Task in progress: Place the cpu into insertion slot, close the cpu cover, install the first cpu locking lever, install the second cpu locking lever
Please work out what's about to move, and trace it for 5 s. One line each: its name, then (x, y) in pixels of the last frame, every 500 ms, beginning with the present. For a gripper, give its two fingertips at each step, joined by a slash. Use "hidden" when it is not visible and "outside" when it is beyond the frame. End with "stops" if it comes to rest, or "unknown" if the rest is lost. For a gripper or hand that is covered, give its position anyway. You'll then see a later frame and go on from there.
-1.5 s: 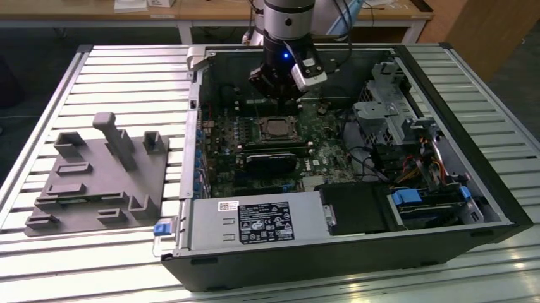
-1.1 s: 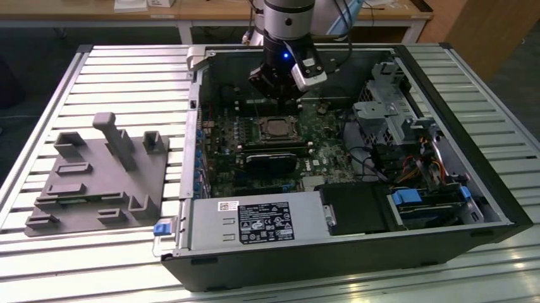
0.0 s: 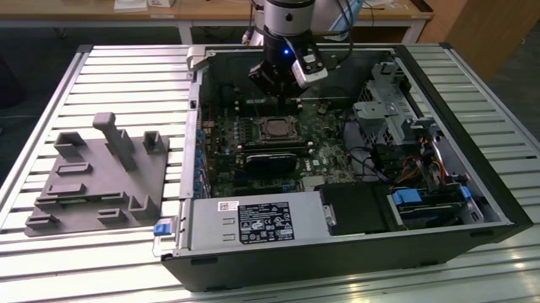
gripper: (281, 113)/(280, 113) (278, 113)/(278, 113) (273, 114)/(273, 114) (266, 114)/(266, 114) (259, 115)/(258, 115) (252, 115)/(252, 115) (249, 114)/(249, 114) (247, 109)/(247, 109) (246, 105)/(246, 105) stops

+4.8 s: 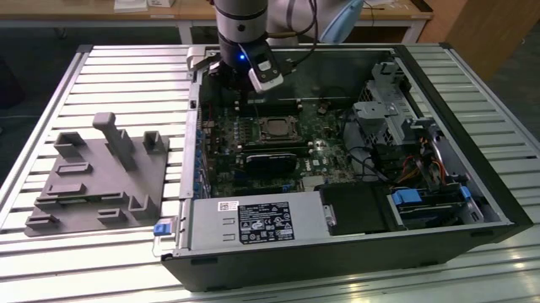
metal cpu locking lever: (256, 105) (257, 105) (260, 106) (266, 108) (271, 109) stops
gripper: (246, 104)/(245, 104) (248, 103)/(247, 103) (250, 103)/(250, 103) (257, 103)/(257, 103) (265, 103)/(265, 103) (266, 103)/(266, 103) (268, 104)/(268, 104) (272, 105)/(272, 105) (275, 106)/(275, 106) stops

